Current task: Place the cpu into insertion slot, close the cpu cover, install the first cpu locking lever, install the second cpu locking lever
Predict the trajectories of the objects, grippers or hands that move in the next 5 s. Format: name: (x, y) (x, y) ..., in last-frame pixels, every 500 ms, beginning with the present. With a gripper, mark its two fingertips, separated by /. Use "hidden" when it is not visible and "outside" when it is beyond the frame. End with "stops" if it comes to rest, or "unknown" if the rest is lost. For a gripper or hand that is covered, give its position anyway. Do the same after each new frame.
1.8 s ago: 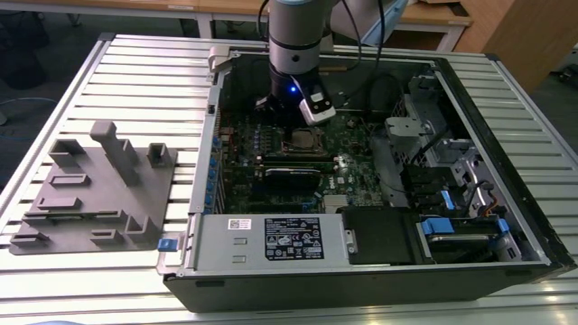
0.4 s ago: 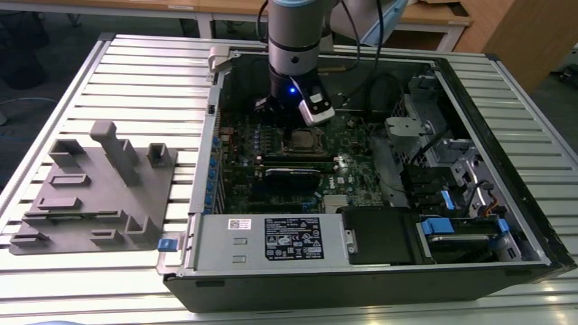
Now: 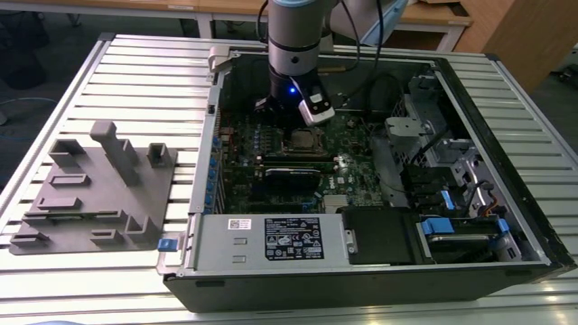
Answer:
gripper: (288, 142)/(287, 142) (288, 142)/(287, 142) (288, 142)/(287, 142) (288, 140)/(288, 140) (288, 137)/(288, 137) (288, 135)/(288, 135) (290, 135)/(289, 135) (293, 136)/(293, 136) (298, 136)/(298, 136) stops

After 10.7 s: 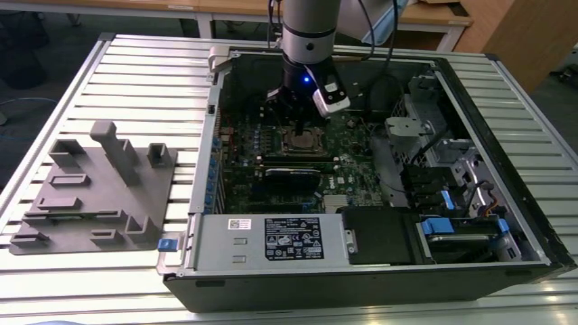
gripper: (299, 135)/(299, 135) (295, 135)/(295, 135) (289, 135)/(289, 135) (282, 135)/(282, 135) (277, 135)/(276, 135) (276, 135)/(276, 135) (277, 133)/(276, 133) (277, 129)/(276, 129) (277, 127)/(277, 127) stops

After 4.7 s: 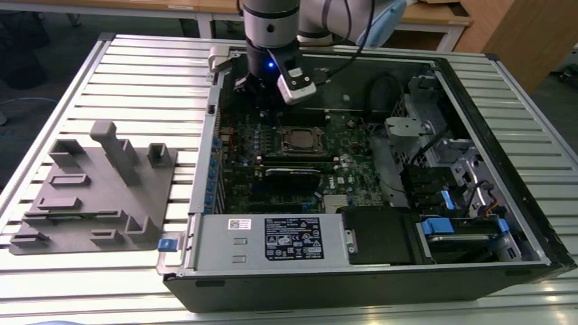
gripper: (273, 127)/(273, 127) (272, 127)/(272, 127) (272, 124)/(272, 124) (270, 123)/(270, 123) (270, 123)/(269, 123) (270, 121)/(270, 121) (269, 118)/(268, 118) (266, 117)/(266, 117) (266, 114)/(265, 114) (266, 110)/(265, 110) (266, 109)/(265, 109)

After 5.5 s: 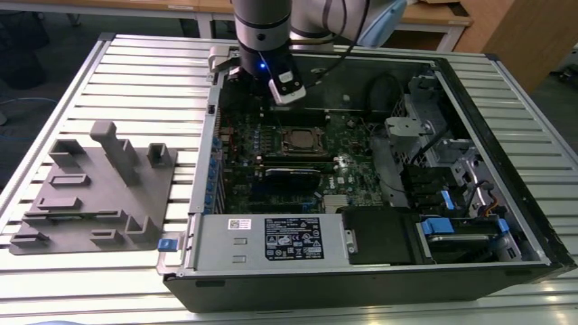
metal cpu locking lever: (275, 113) (279, 112) (281, 112) (282, 112) (283, 112) (290, 116) (296, 118) stops
gripper: (268, 109)/(268, 109) (272, 109)/(272, 109) (277, 109)/(276, 109) (278, 109)/(277, 109) (279, 109)/(279, 109) (283, 109)/(283, 109) (285, 109)/(285, 109) (286, 109)/(286, 109) (290, 110)/(290, 110) stops

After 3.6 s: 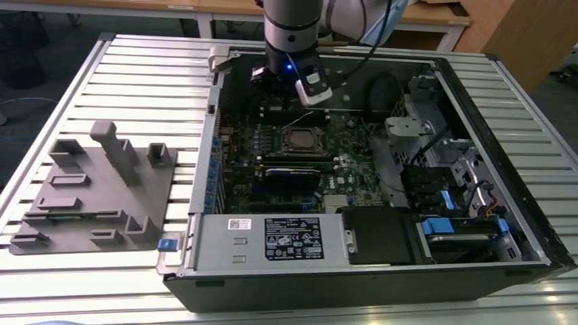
gripper: (287, 110)/(287, 110) (291, 111)/(290, 111) (292, 112)/(291, 112) (293, 114)/(293, 114) (294, 115)/(294, 115) stops

